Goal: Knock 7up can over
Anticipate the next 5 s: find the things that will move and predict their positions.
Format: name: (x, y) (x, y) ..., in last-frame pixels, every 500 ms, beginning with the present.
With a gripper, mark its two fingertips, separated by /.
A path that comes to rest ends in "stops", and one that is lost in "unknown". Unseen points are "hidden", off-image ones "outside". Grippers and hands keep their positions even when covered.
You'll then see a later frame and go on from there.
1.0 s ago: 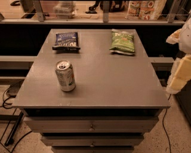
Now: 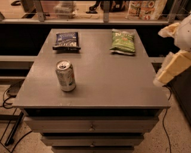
silver 7up can: (65, 76) (65, 76) (65, 76) (65, 76) (65, 76) (65, 76) (65, 76) (65, 76) (65, 76) (58, 78) (57, 78)
robot gripper with yellow fingers: (157, 83)/(160, 34) (150, 82)/(152, 32) (145, 84)/(146, 35) (120, 91)/(122, 43) (102, 95)/(105, 50) (89, 97)/(94, 54) (77, 98)/(84, 56) (65, 99)/(73, 58) (55, 99)/(64, 60) (50, 94)/(57, 67) (50, 87)/(55, 68)

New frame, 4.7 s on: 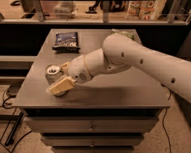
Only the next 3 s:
silver 7up can: (56, 79) (57, 77) (61, 68) (67, 60) (71, 61) (78, 67) (83, 69)
robot gripper with yellow fingers: (49, 91)/(54, 70) (51, 85)/(56, 67) (56, 75)/(60, 59) (62, 68)/(65, 52) (68, 71)/(70, 55) (77, 76)/(78, 61) (81, 79)/(82, 65)

